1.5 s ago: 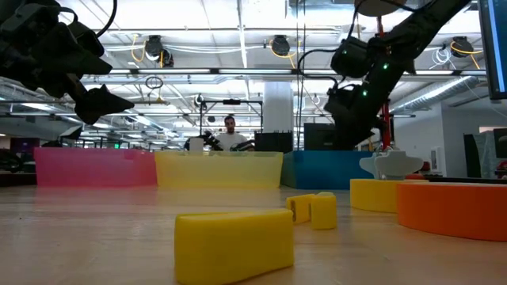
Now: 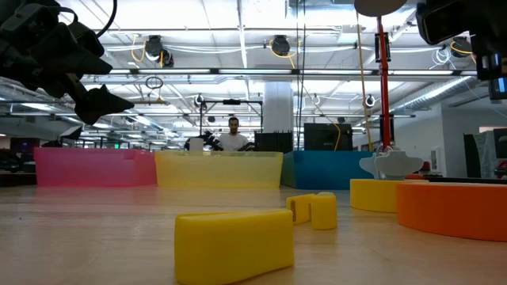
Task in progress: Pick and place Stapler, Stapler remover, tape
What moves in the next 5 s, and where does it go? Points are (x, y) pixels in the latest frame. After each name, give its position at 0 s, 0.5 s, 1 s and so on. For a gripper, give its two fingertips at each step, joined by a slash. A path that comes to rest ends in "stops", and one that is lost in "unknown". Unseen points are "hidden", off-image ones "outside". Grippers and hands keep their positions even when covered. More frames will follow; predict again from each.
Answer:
robot's left gripper: (133, 106)/(113, 71) (132, 108)/(115, 67) (133, 51)/outside (155, 24)/outside (192, 16)/outside (273, 38)/outside (256, 73)/outside (262, 78)/outside (262, 158)/(343, 96) (252, 195)/(341, 141) (265, 226)/(365, 169)
robot's right gripper: outside outside outside outside outside (476, 40)/(476, 40) (468, 46)/(468, 46) (467, 45)/(467, 45) stops

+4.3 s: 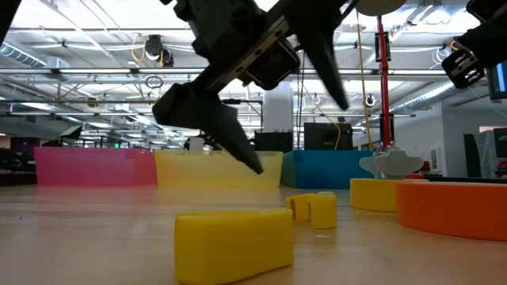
robot's left gripper: (258, 174)/(342, 117) (250, 223)/(348, 170) (283, 223)/(380, 161) (249, 235)/(345, 187) (239, 237)/(326, 199) (276, 224)/(330, 198) (248, 229)/(297, 214) (264, 225)/(316, 203) (272, 197)/(327, 173) (290, 183)/(348, 153) (267, 258)/(333, 241)

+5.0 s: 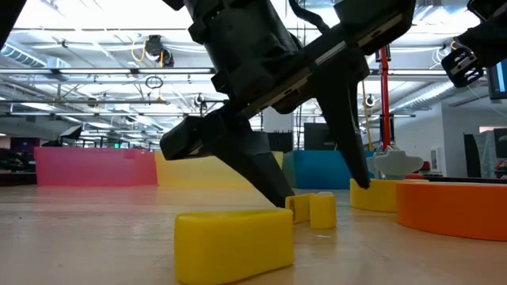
yellow staple remover: (311, 211) (300, 209) (296, 142) (301, 144) (306, 145) hidden hidden hidden hidden hidden hidden
yellow mini stapler: (234, 245) (234, 245) (234, 245) (234, 245) (234, 245) (234, 245) (234, 245) (234, 245) (234, 245) (234, 245) (136, 237)
robot's left gripper: (267, 258)/(333, 241) (252, 264)/(274, 262) (297, 140)/(306, 135) (311, 94)/(315, 91) (310, 141)/(315, 139) (312, 158)/(317, 156) (315, 158)/(332, 149) (337, 44)/(351, 17) (263, 60)/(280, 16) (250, 164)/(280, 132) (206, 235)/(237, 215)
robot's right gripper: (468, 41)/(467, 41) (468, 41)/(467, 41) (467, 41)/(467, 41) (459, 41)/(459, 41) (457, 39)/(457, 39) (457, 37)/(457, 37) (457, 35)/(457, 35) (457, 28)/(456, 28) stops

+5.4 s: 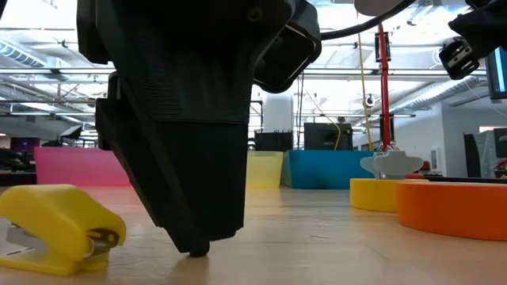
yellow mini stapler: (59, 230) (59, 230) (59, 230) (59, 230) (59, 230) (58, 230) (57, 230) (56, 230) (45, 230) (50, 227) (96, 200)
robot's left gripper: (175, 270)/(196, 267) (141, 146)/(146, 131) outside outside (152, 96)/(115, 73) (138, 138)/(82, 119) (133, 155)/(72, 145) (105, 202)/(23, 204) (102, 248)/(23, 270) (100, 250)/(40, 270) (138, 240)/(123, 245)
robot's right gripper: (457, 27)/(457, 27) (457, 27)/(457, 27) (457, 27)/(456, 27) (457, 27)/(456, 28) (457, 27)/(456, 28) (457, 31)/(457, 32) (455, 49)/(455, 49) (450, 51)/(450, 52) stops

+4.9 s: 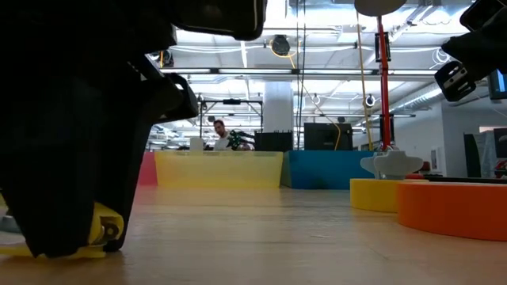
yellow mini stapler: (53, 226) (269, 96) (323, 44) (340, 27) (340, 22) (338, 23) (336, 27) (337, 28) (338, 28) (336, 32) (335, 54)
robot's left gripper: (116, 249)/(96, 256) (286, 110)/(293, 104) (345, 24)/(350, 15) (342, 31)/(345, 23) (343, 22)/(346, 14) (339, 25)/(343, 18) (339, 30)/(342, 23) (343, 28)/(346, 21) (346, 28)/(350, 20) (341, 38)/(353, 15) (317, 59)/(330, 41)
robot's right gripper: (450, 50)/(449, 50) (449, 39)/(448, 40) (412, 34)/(412, 34) (387, 29)/(386, 32) (365, 27)/(362, 45) (350, 15)/(344, 40) (331, 15)/(325, 38) (330, 23)/(328, 34) (332, 22)/(330, 30) (330, 30)/(328, 37) (328, 48)/(327, 55)

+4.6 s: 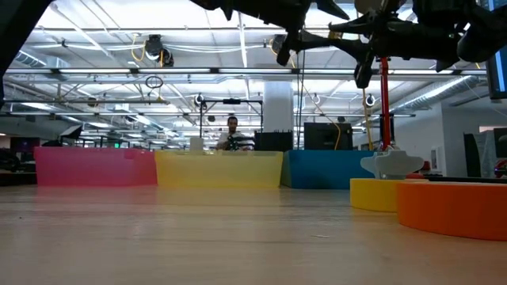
yellow mini stapler: (335, 33) (335, 59) (341, 110) (333, 129) hidden hidden hidden hidden hidden hidden hidden
robot's left gripper: (338, 42)/(351, 19) (311, 62)/(324, 45) (305, 69)/(317, 52) (304, 74)/(317, 58) (304, 75)/(317, 58) (303, 77)/(317, 61) (302, 74)/(314, 56) (306, 33)/(319, 7) (297, 51)/(312, 24) (230, 74)/(239, 49) (195, 82)/(200, 54)
robot's right gripper: (329, 32)/(327, 40) (328, 58)/(328, 65) (337, 113)/(339, 117) (332, 142)/(335, 143) (338, 164)/(341, 163) (340, 171)/(342, 169) (342, 171)/(345, 166) (335, 146)/(340, 143) (342, 121)/(347, 120) (380, 132)/(384, 131) (388, 96)/(388, 103)

